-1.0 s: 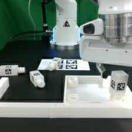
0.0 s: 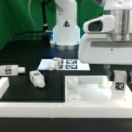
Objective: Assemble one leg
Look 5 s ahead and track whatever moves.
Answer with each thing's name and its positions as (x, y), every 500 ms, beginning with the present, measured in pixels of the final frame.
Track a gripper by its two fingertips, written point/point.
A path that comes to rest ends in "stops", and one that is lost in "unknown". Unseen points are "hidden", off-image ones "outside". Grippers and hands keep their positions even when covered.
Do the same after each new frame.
gripper: (114, 81)/(127, 81) (112, 80)/(122, 83) (112, 79)/(117, 83) (112, 78)/outside (109, 81)/outside (115, 81)/(128, 82) (117, 80)/(126, 84) (118, 80)/(124, 86) (113, 81)/outside (107, 84)/outside (111, 85)/(126, 85)

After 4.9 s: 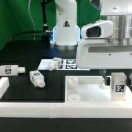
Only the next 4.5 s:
gripper: (108, 85)/(129, 85) (112, 84)/(123, 86) (113, 82)/(118, 87) (113, 81)/(118, 88) (110, 80)/(130, 88) (106, 84)/outside (113, 84)/(125, 86) (115, 83)/(123, 86) (120, 83)/(120, 88) (121, 82)/(120, 88)

